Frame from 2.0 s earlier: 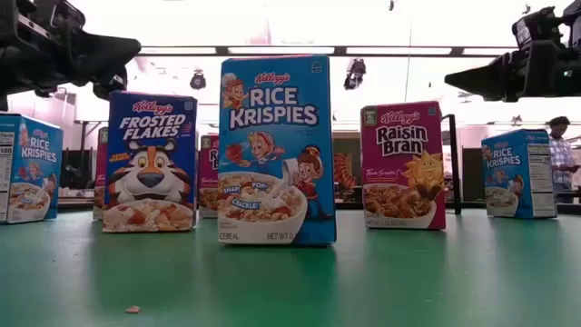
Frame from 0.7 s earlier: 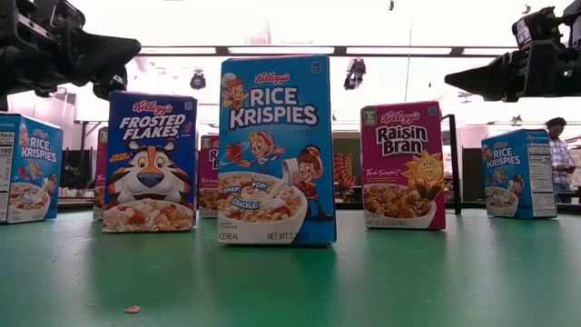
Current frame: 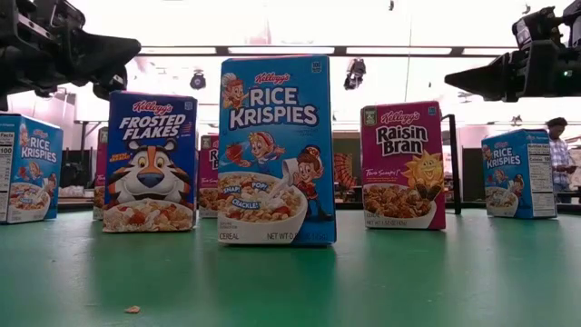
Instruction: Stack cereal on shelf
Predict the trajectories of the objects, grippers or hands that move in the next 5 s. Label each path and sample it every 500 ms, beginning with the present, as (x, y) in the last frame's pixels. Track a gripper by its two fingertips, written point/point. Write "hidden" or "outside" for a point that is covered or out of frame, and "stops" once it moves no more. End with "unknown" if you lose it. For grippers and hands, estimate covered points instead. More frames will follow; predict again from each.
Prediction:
robot's left gripper: (138, 48)/(138, 48) (127, 2)/(127, 2) outside outside outside (284, 80)/(284, 80) (295, 91)/(295, 91) (293, 112)/(294, 106) (289, 120)/(289, 112) (286, 133)/(287, 126) (286, 139)/(287, 134)
robot's right gripper: (444, 94)/(444, 94) (444, 90)/(444, 90) (448, 31)/(448, 31) (430, 21)/(430, 21) (428, 24)/(428, 24) stops

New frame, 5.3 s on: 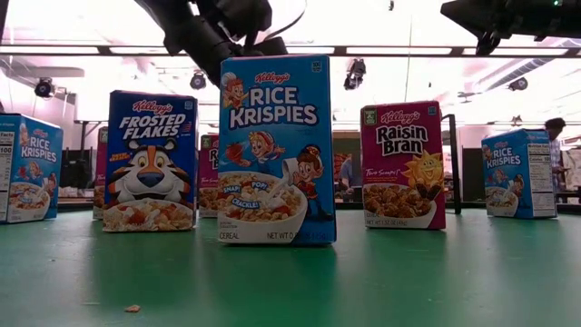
robot's left gripper: (286, 141)/(287, 136) (286, 144)/(287, 141) (301, 106)/(300, 100) (306, 42)/(303, 38) (278, 72)/(279, 72) (269, 77)/(270, 74) (275, 85)/(276, 83) (281, 98)/(281, 96) (284, 103)/(284, 100) (283, 95)/(284, 92) (281, 78)/(279, 68)

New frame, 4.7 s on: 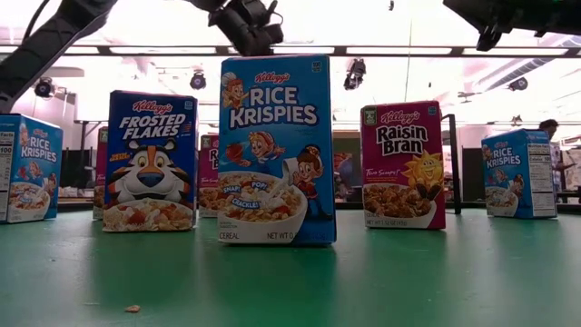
robot's left gripper: (282, 86)/(283, 81) (274, 76)/(269, 63) (266, 77)/(261, 64) (299, 64)/(301, 57) (297, 86)/(298, 85) (288, 91)/(288, 91) (285, 87)/(285, 87) (300, 53)/(300, 53) (307, 42)/(307, 42) (281, 25)/(281, 25) (242, 13)/(242, 13)
robot's right gripper: (429, 17)/(429, 17) (423, 26)/(423, 26) (417, 38)/(417, 38) (417, 42)/(417, 42) (418, 43)/(418, 43) (418, 43)/(418, 43) (418, 42)/(418, 42) (418, 41)/(418, 41) (418, 42)/(418, 42) (402, 61)/(402, 61) (411, 91)/(411, 91)

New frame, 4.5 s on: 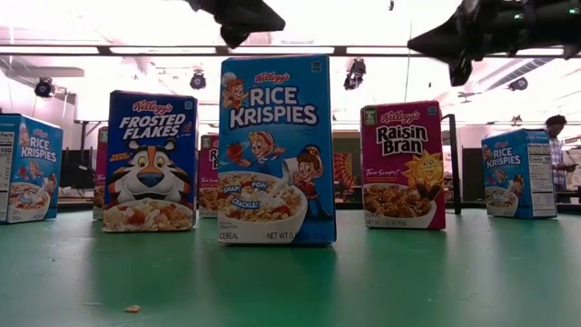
blue Frosted Flakes box: hidden hidden hidden hidden hidden hidden (370, 76) (321, 45) hidden hidden hidden
robot's left gripper: (281, 25)/(281, 25) (242, 13)/(242, 13) (236, 9)/(236, 9) (237, 12)/(237, 12) stops
robot's right gripper: (402, 61)/(402, 61) (411, 91)/(411, 91) (414, 99)/(413, 101) (417, 124)/(413, 130) (417, 148)/(415, 150) (416, 142)/(415, 144) (384, 55)/(383, 63) (319, 58)/(320, 60) (301, 81)/(302, 81) (297, 91)/(297, 91) (296, 88)/(298, 88)

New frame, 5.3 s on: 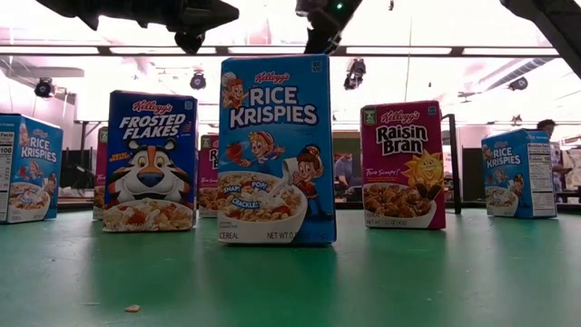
magenta Raisin Bran box: (125, 174) (125, 174) (125, 174) (125, 174) (125, 174) (125, 174) (125, 174) (125, 174) (125, 174) (140, 162) (213, 103)
robot's left gripper: (237, 14)/(237, 14) (237, 14)/(237, 14) (237, 14)/(237, 14) (237, 14)/(237, 14) (237, 16)/(237, 16) (236, 26)/(236, 26) (154, 101)/(153, 94) (144, 126)/(133, 120) (133, 143)/(123, 140) (133, 142)/(127, 141) (167, 87)/(164, 80)
robot's right gripper: (303, 68)/(305, 70) (305, 92)/(305, 92) (298, 94)/(298, 94) (294, 94)/(294, 94) (314, 76)/(314, 76) (336, 62)/(336, 62) (350, 64)/(350, 64) (358, 77)/(358, 77) (358, 77)/(358, 77) (360, 80)/(360, 80) (375, 70)/(375, 70)

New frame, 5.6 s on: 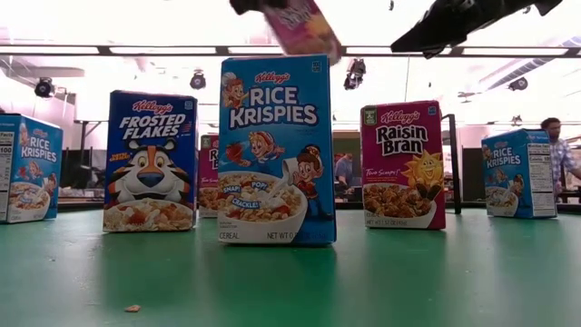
magenta Raisin Bran box: (301, 33) (326, 75) (327, 94) (324, 102) stops
robot's left gripper: (289, 15)/(289, 8) (322, 58)/(324, 54) (325, 78)/(328, 76) (326, 76)/(330, 74) (311, 34)/(312, 26) (281, 33)/(282, 21) (254, 29)/(254, 17) (244, 29)/(243, 17) stops
robot's right gripper: (393, 46)/(393, 46) (405, 40)/(405, 40) (407, 45)/(407, 45) (406, 46)/(406, 46) (397, 46)/(397, 46) (360, 48)/(360, 48) (328, 40)/(328, 40) (326, 59)/(326, 62) (326, 79)/(323, 85) (324, 85)/(322, 90) (325, 86)/(324, 90)

